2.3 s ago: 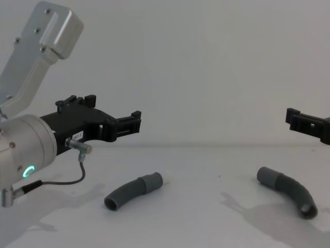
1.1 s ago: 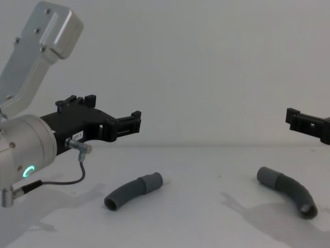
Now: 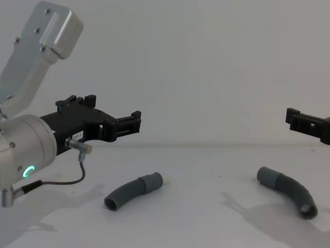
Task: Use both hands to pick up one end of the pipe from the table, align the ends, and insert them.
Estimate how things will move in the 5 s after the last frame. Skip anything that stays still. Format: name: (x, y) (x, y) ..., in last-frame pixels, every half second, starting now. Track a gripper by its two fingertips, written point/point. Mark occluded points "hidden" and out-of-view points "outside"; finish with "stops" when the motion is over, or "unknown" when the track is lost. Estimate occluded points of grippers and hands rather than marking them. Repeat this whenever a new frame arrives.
robot's left gripper: (94, 98)/(137, 115) (94, 98)/(137, 115) (95, 98)/(138, 115) (102, 104)/(142, 122) (98, 112)/(134, 129) (97, 119)/(132, 135) (103, 128)/(136, 143) (107, 138)/(140, 155) (108, 143)/(141, 160) (108, 144)/(141, 161) (112, 147)/(145, 165)

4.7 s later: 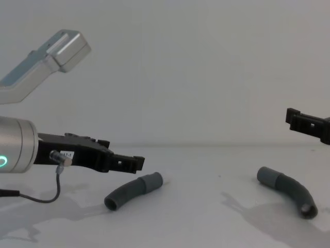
robot's left gripper: (109, 145)/(142, 162) (116, 150)/(148, 168) (123, 148)/(151, 167) (122, 152)/(149, 170) (120, 161)/(147, 178) (123, 168)/(149, 184) (129, 173)/(155, 188) (136, 177)/(152, 187) (139, 179)/(149, 185) stops
robot's right gripper: (289, 114)/outside (289, 114)/outside (289, 114)/outside (289, 114)/outside (289, 114)/outside (289, 114)/outside (289, 114)/outside (289, 114)/outside (289, 114)/outside (281, 115)/(327, 106) (258, 127)/(298, 114)

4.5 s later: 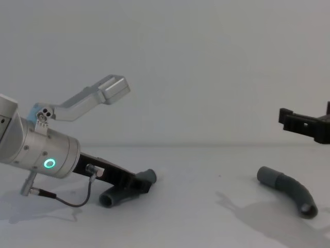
gray hose with wide socket: (290, 188) (290, 188) (290, 188) (290, 188) (290, 188) (290, 188) (290, 188) (290, 188) (287, 188) (283, 189) (282, 187)
robot's right gripper: (281, 115)/(327, 106) (258, 127)/(298, 114) (261, 142)/(298, 129) (270, 156)/(305, 144) (272, 172)/(307, 160) (270, 183)/(304, 171) (267, 191)/(301, 179) (267, 196)/(300, 184) (272, 195)/(294, 188) (279, 193)/(289, 190) (279, 193)/(289, 190)

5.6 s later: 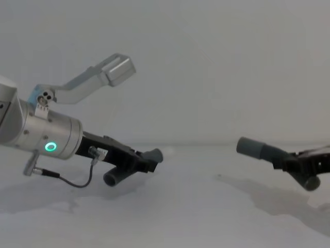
gray hose with white connector: (136, 164) (140, 147) (144, 139) (145, 134) (148, 129) (152, 128) (157, 130) (163, 132) (169, 133) (173, 134) (178, 133)
gray hose with wide socket: (279, 159) (284, 144) (290, 142) (292, 148) (289, 154) (286, 152) (284, 149) (283, 146) (280, 140) (277, 139) (277, 138)
robot's left gripper: (146, 157)/(155, 164) (154, 140)/(160, 150) (159, 133)/(162, 145) (163, 129)/(162, 142) (166, 122)/(164, 134) (170, 123)/(168, 136) (174, 124)/(172, 137) (181, 127)/(179, 139) (186, 128)/(184, 140) (190, 129)/(189, 142) (196, 129)/(194, 141)
robot's right gripper: (275, 161)/(284, 157) (280, 145)/(287, 139) (291, 150)/(295, 141) (295, 157)/(298, 147) (291, 165)/(294, 154) (286, 158)/(289, 148) (283, 155)/(287, 146) (281, 155)/(285, 145) (277, 147)/(281, 138) (274, 146)/(278, 137) (272, 143)/(276, 134)

